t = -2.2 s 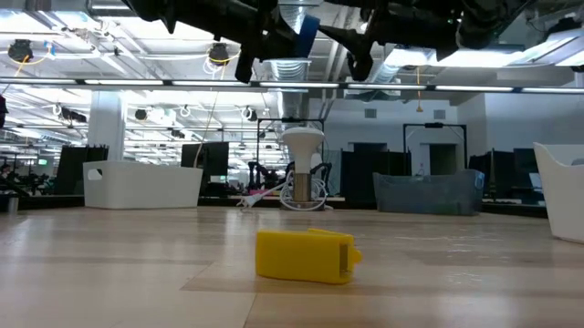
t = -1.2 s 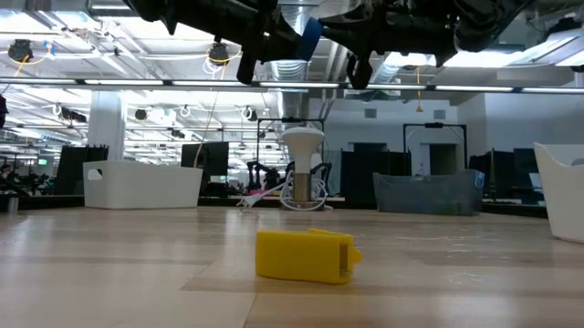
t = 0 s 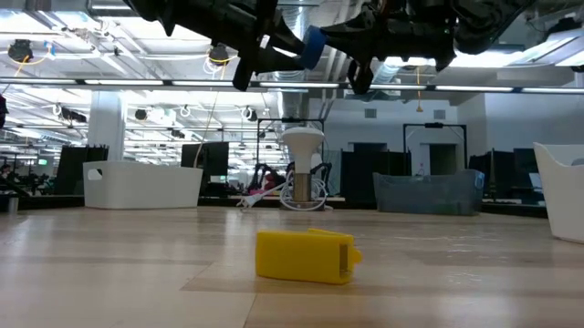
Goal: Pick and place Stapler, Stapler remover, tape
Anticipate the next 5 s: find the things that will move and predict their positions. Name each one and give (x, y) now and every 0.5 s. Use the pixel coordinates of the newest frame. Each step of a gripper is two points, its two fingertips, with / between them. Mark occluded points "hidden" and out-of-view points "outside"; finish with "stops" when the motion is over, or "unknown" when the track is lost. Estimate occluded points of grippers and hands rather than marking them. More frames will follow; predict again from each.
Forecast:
blue tape roll: (313, 47) (373, 62) (434, 72) (501, 64) (534, 79) (573, 87) hidden hidden hidden hidden hidden
robot's left gripper: (304, 65)/(310, 54) (300, 54)/(305, 43) (286, 49)/(290, 39) (283, 56)/(287, 47) (280, 62)/(285, 54) (280, 62)/(285, 54) (280, 61)/(285, 54) (280, 61)/(285, 54) (280, 61)/(285, 54) (286, 53)/(288, 43) (289, 15)/(287, 1)
robot's right gripper: (320, 36)/(319, 37) (344, 55)/(344, 55) (441, 54)/(441, 54) (501, 47)/(501, 48) (529, 57)/(530, 58) outside outside outside outside (572, 47)/(582, 75) (447, 28)/(449, 42)

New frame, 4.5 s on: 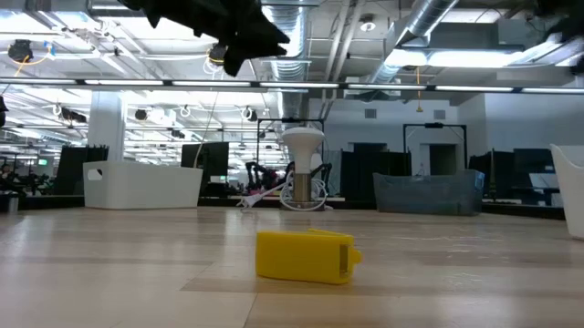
yellow stapler: (306, 256) (306, 256) (306, 256) (306, 256) (306, 256) (306, 256) (306, 256) (306, 256) (306, 256) (303, 241) (291, 229)
robot's left gripper: (286, 53)/(288, 43) (289, 15)/(287, 1) outside outside outside outside outside outside stops
robot's right gripper: (572, 47)/(582, 75) (447, 28)/(449, 42) (437, 18)/(428, 34) (376, 2)/(369, 21) (392, 50)/(374, 76) (363, 143)/(344, 162) (376, 161)/(342, 191) (338, 137)/(307, 170) (330, 205)/(301, 218) (351, 271)/(315, 273) (330, 275)/(319, 275)

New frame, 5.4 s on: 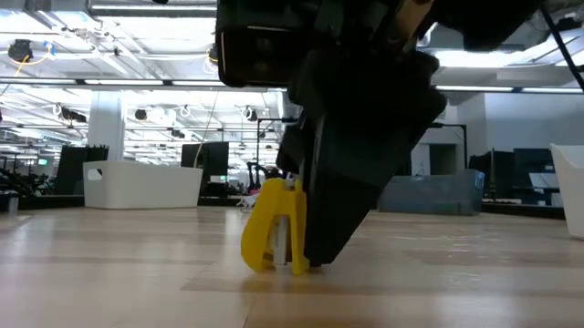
yellow stapler: (276, 228) (281, 228) (283, 229) (281, 230) (281, 231) (281, 231) (281, 231) (281, 231) (281, 231) (271, 202) (260, 173)
robot's right gripper: (335, 266)/(323, 270) (328, 165)/(318, 200) (289, 139)/(299, 187) (262, 127)/(287, 177) (302, 134)/(266, 171) (316, 194)/(262, 188) (347, 79)/(278, 97) (310, 164)/(250, 167) (302, 142)/(235, 152) (310, 230)/(251, 230) (279, 222)/(258, 223)

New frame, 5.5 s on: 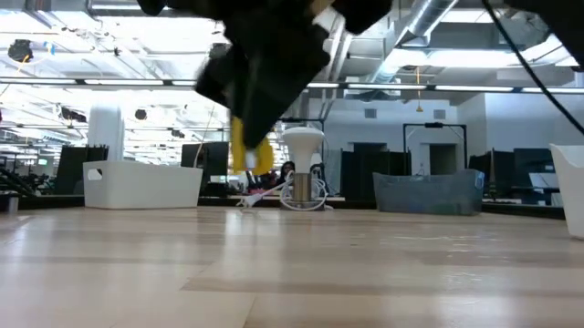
yellow stapler: (250, 144) (285, 117) (320, 91) (360, 77) (404, 126) (417, 175) (416, 189) stops
robot's right gripper: (246, 141)/(237, 146) (262, 100)/(259, 104) (304, 70)/(303, 73) (353, 81)/(352, 83) (401, 126)/(402, 127) (408, 178)/(410, 178) (410, 192)/(412, 192) (409, 192)/(415, 192) (402, 166)/(409, 168) (376, 107)/(382, 111) (356, 80)/(360, 86)

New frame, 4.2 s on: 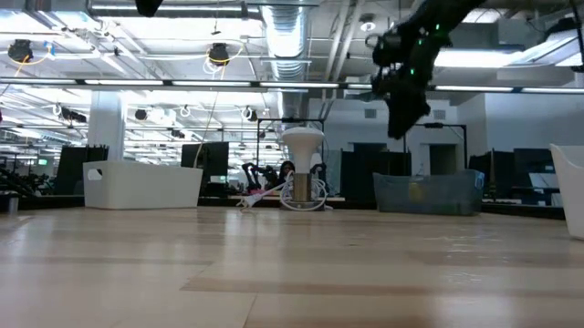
robot's left gripper: outside outside outside outside outside (165, 5)/(163, 2) (92, 4)/(92, 4) outside outside outside outside
robot's right gripper: (390, 140)/(396, 143) (368, 93)/(373, 97) (352, 74)/(355, 80) (343, 59)/(346, 66) (319, 29)/(323, 39) (319, 20)/(322, 31) (320, 26)/(323, 36) stops

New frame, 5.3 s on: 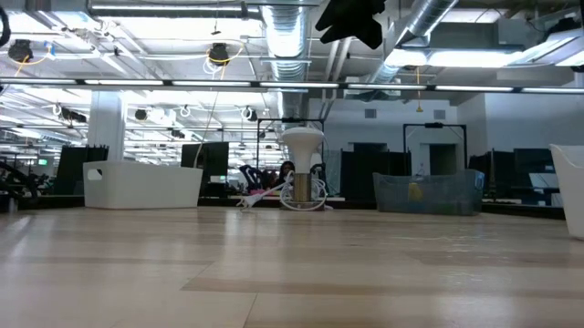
green stapler: hidden hidden hidden hidden hidden (69, 119) (201, 78) (273, 55) (329, 69) (365, 96) (386, 126)
robot's left gripper: outside outside outside outside outside (53, 118)/(52, 116) (196, 88)/(196, 88) (259, 60)/(259, 59) (335, 59)/(335, 58) (370, 94)/(370, 94) (382, 130)/(382, 130)
robot's right gripper: (317, 29)/(320, 40) (317, 29)/(320, 40) (317, 29)/(321, 40) (324, 41)/(328, 50) (330, 30)/(333, 38) outside (399, 8)/(400, 15) outside (423, 1)/(424, 6) outside/(413, 1) outside/(413, 1)

